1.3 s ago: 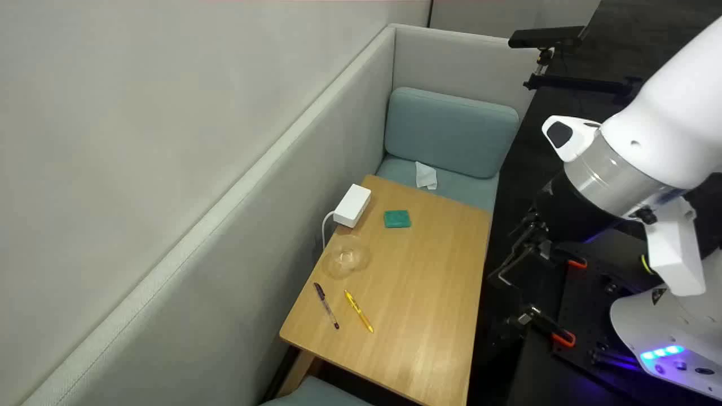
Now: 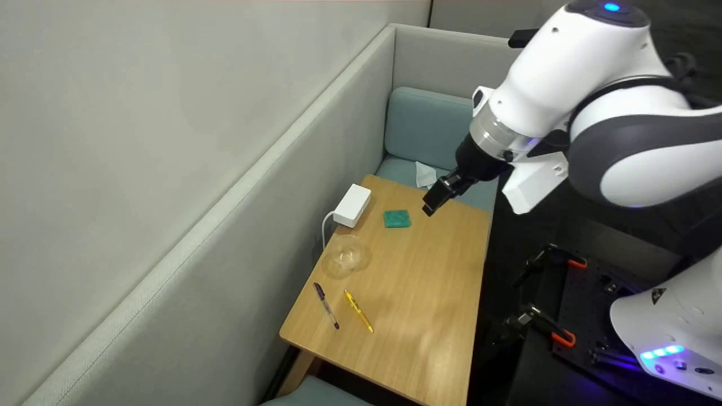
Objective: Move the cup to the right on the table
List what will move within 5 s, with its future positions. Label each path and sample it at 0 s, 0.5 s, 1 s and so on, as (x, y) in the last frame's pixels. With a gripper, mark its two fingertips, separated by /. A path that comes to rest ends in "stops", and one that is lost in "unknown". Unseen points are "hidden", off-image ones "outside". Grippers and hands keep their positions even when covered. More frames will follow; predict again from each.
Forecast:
clear plastic cup: (346, 256) (347, 255) (348, 254) (349, 254) (349, 254) (349, 254) (349, 256) (352, 255) (368, 247) (411, 229) (444, 214)
gripper: (455, 191)/(428, 210) (424, 188)/(395, 200) (426, 191)/(397, 201) (411, 215)/(384, 223) (391, 231)/(365, 240) (374, 241)/(353, 249) (362, 249)/(355, 251) (359, 250)/(358, 250) (378, 244)/(376, 244) (425, 229)/(423, 229) (461, 218)/(459, 218)

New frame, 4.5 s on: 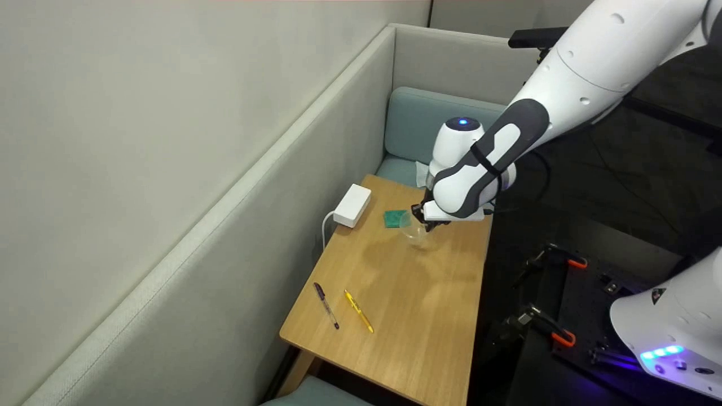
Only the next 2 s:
clear plastic cup: (414, 228) (446, 213) (444, 214) (439, 216) (434, 219)
gripper: (429, 229)/(427, 229) (461, 217)/(459, 217) (454, 218)/(452, 217) (446, 223)/(442, 221) (458, 214)/(439, 207)

